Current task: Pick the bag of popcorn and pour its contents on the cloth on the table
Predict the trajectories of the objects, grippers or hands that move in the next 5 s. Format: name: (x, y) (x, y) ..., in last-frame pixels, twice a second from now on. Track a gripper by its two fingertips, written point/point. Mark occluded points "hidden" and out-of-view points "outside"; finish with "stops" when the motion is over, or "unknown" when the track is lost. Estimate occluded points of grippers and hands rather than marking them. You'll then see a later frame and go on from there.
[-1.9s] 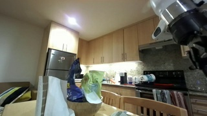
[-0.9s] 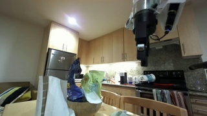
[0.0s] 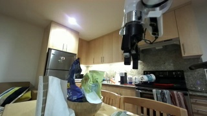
gripper: (134, 69)/(127, 65) (120, 69)/(110, 66) (113, 73)/(103, 71) (116, 74)/(106, 73) (116, 74)/(106, 74) (112, 75)/(103, 74) (110, 77)/(100, 76) (107, 78)/(98, 77) (106, 79)/(97, 78) (105, 80)/(96, 79) (102, 80)/(97, 80)

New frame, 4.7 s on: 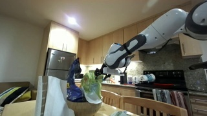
green popcorn bag: (92, 88) (91, 88) (91, 87) (92, 83) (93, 79) (93, 77) (95, 72) (97, 73) (98, 71) (105, 68) (112, 65)
dark blue snack bag: (75, 84) (75, 84) (75, 86) (74, 89) (74, 92) stops
white paper napkin: (92, 98) (92, 98) (92, 98) (91, 97) (91, 97) (91, 97) (89, 100) stops
gripper: (104, 80)/(96, 79) (100, 81)/(97, 80) (98, 80)/(98, 80) (97, 71)/(97, 71) (97, 67)/(97, 67) (98, 67)/(98, 67) (101, 61)/(101, 61) (103, 61)/(102, 61) (103, 59)/(103, 59) (109, 54)/(109, 54) (116, 53)/(116, 53)

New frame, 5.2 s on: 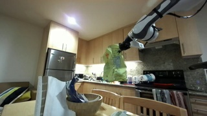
green popcorn bag: (115, 64) (119, 65) (122, 66) (123, 70) (129, 76) (130, 79) (127, 78) (128, 78) (127, 78) (120, 71) (116, 68)
gripper: (119, 52)/(119, 52) (126, 52)/(125, 52) (126, 52)/(126, 52) (126, 57)/(125, 57) (131, 62)/(131, 62) (133, 64)/(133, 64) (130, 60)/(130, 60) (130, 61)/(130, 61) (130, 61)/(130, 61) (126, 57)/(126, 57) (123, 55)/(123, 55)

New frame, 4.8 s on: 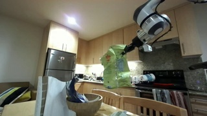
green popcorn bag: (116, 67) (117, 69) (117, 69) (117, 69) (117, 69) (118, 71) (122, 77) (121, 79) (124, 83) (124, 85) (120, 77)
gripper: (123, 55)/(123, 55) (124, 56)/(124, 56) (124, 56)/(124, 56) (124, 56)/(124, 56) (124, 56)/(124, 56) (124, 58)/(124, 58) (127, 63)/(127, 63) (127, 64)/(127, 64) (129, 67)/(129, 67) (130, 73)/(130, 73) (126, 63)/(126, 63)

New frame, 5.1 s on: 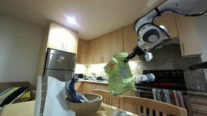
green popcorn bag: (120, 75) (118, 72) (123, 86) (125, 92) (125, 92) (124, 93) (127, 99) (128, 104) (127, 105) (125, 107) (118, 113)
gripper: (125, 62)/(125, 62) (124, 60)/(124, 60) (127, 72)/(127, 72) (129, 79)/(129, 79) (129, 79)/(129, 79) (127, 80)/(127, 80) (133, 94)/(133, 95) (138, 105)/(138, 105) (135, 104)/(135, 104) (135, 104)/(138, 108) (135, 100)/(142, 110)

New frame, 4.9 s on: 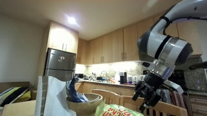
green popcorn bag: (119, 113) (114, 113) (113, 113) (113, 113) (113, 113) (113, 113) (113, 113) stops
gripper: (135, 101)/(142, 110) (137, 98)/(145, 109) (140, 94)/(145, 102) (140, 95)/(145, 103) (141, 101)/(147, 109) (143, 113)/outside outside outside outside (143, 108)/outside (141, 110)/outside

